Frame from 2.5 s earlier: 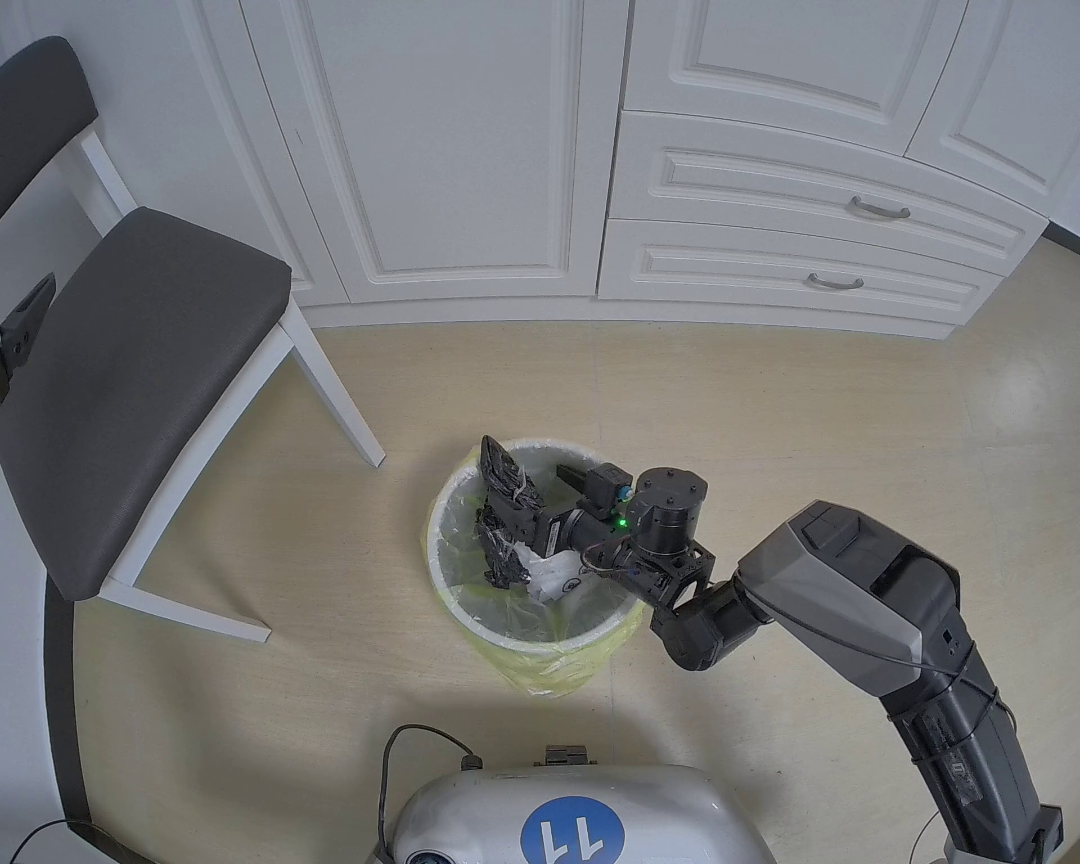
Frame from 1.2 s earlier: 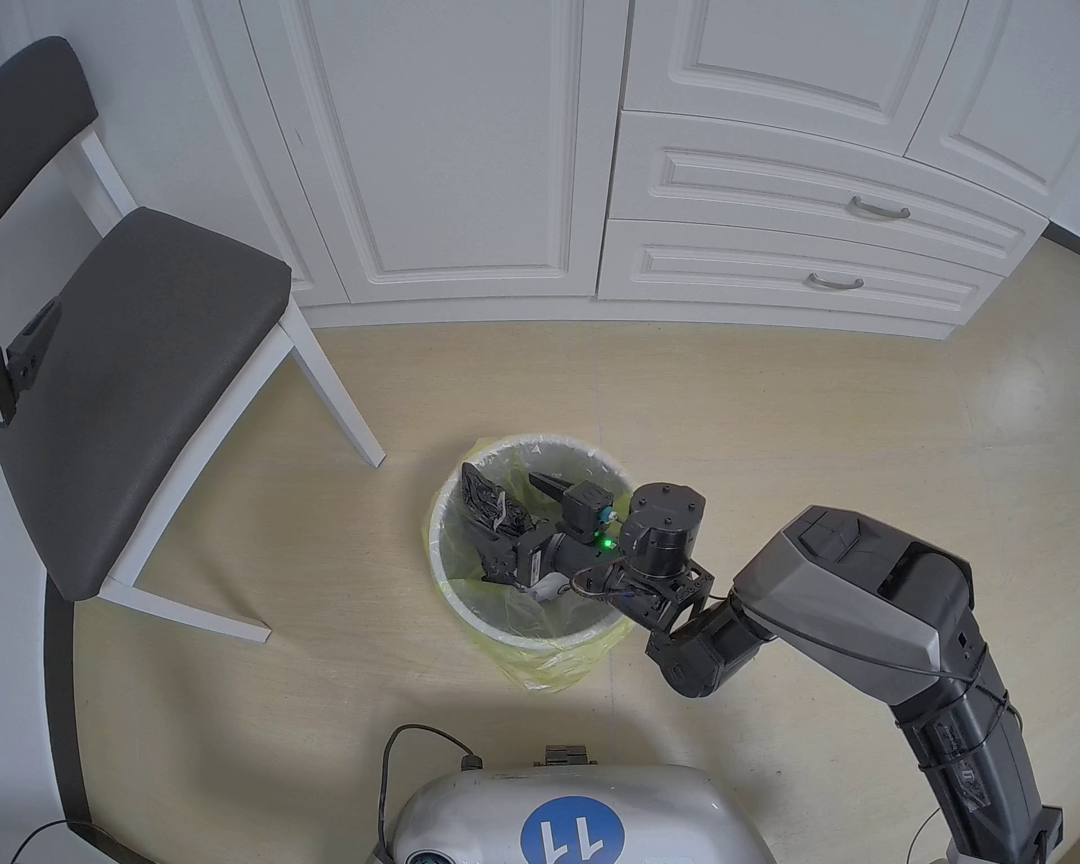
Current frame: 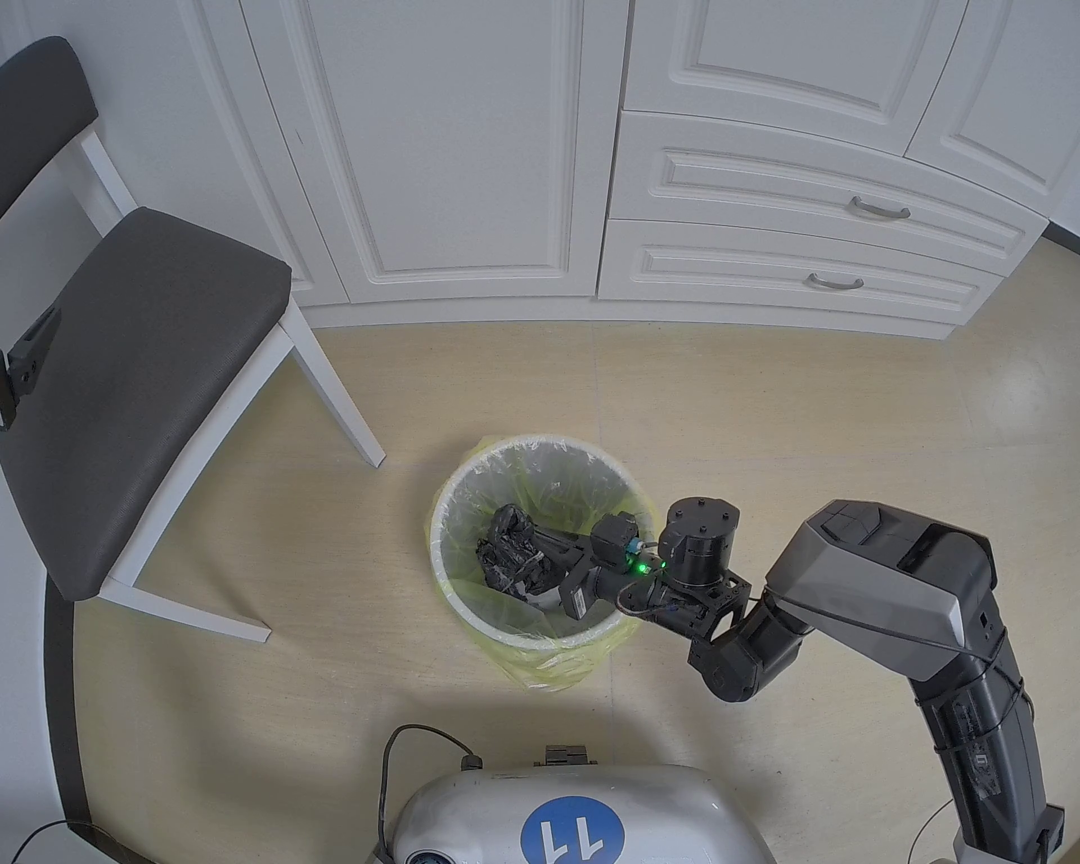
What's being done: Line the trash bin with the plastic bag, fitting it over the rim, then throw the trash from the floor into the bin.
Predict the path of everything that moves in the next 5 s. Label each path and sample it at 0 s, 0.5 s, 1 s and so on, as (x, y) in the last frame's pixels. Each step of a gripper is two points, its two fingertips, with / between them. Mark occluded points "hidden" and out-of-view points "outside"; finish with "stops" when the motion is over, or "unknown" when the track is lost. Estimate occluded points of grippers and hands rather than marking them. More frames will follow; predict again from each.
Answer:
robot's left gripper: outside/(53, 310) outside/(52, 309) outside/(52, 304) outside/(76, 290) (46, 329)/(126, 323) (28, 431)/(97, 424) outside/(43, 450) outside outside stops
robot's right gripper: (534, 541)/(537, 537) (538, 540)/(542, 536) (524, 510)/(585, 454) (623, 412)/(686, 375) (830, 335)/(889, 336) (937, 411)/(991, 420) (1067, 360)/outside outside outside stops

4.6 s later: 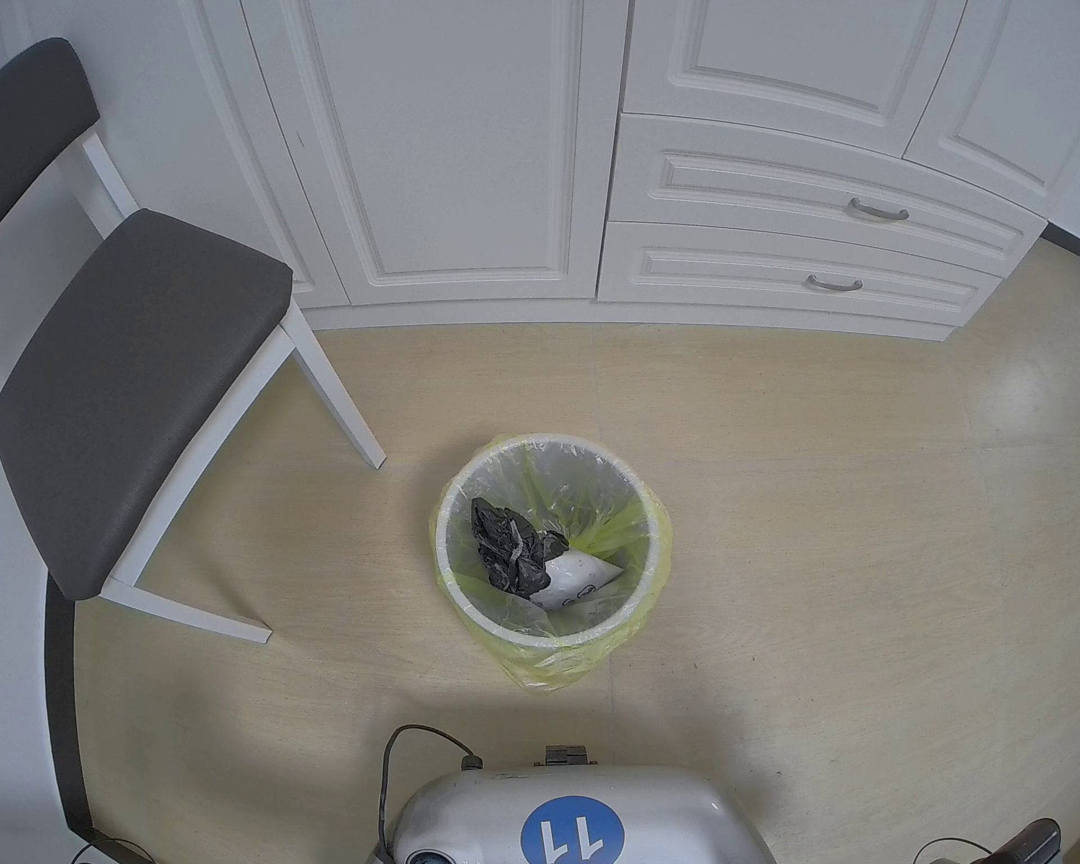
robot's left gripper: outside outside outside outside outside outside/(57, 712) (29, 710)/(109, 751) (35, 715)/(115, 756) (58, 732)/(140, 779) stops
robot's right gripper: outside outside outside outside outside outside outside (1062, 677)/outside (1049, 690)/outside (1027, 712)/outside (1021, 718)/outside

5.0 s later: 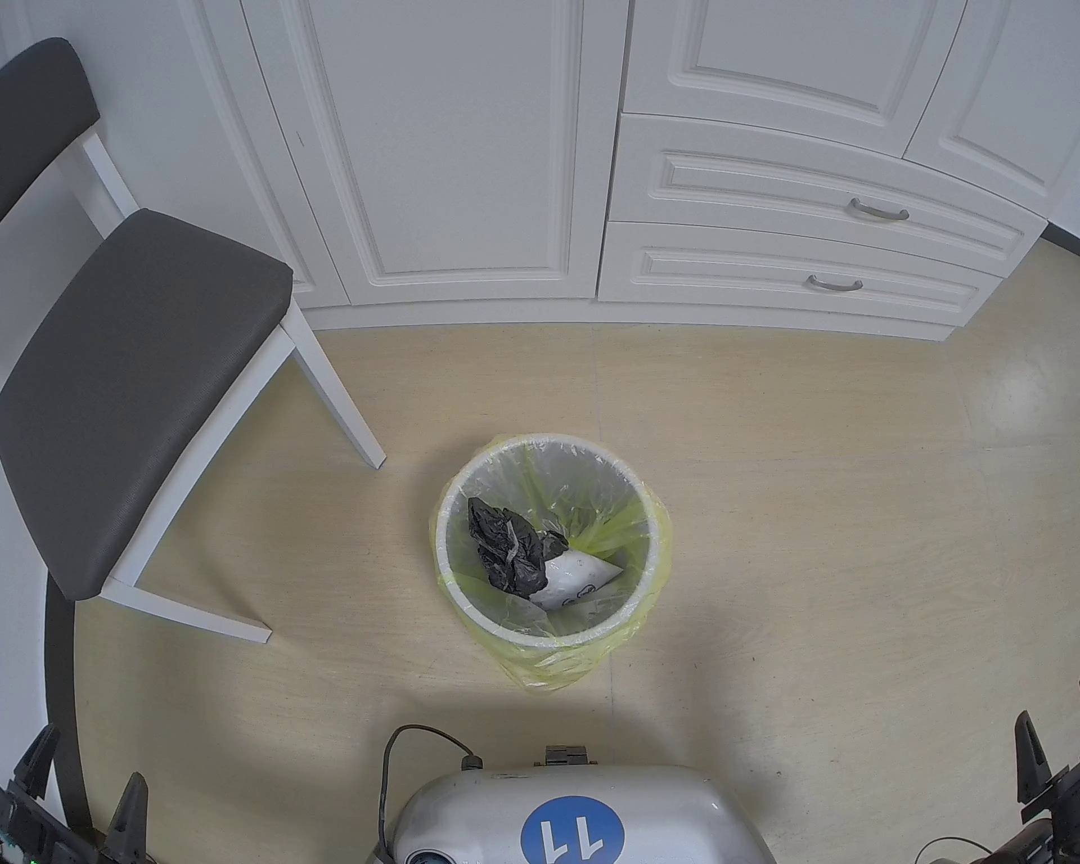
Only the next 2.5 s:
robot's right gripper: (1021, 718)/outside (1012, 727)/(1077, 680) (1012, 728)/(1073, 684) (1002, 738)/(1061, 700) stops

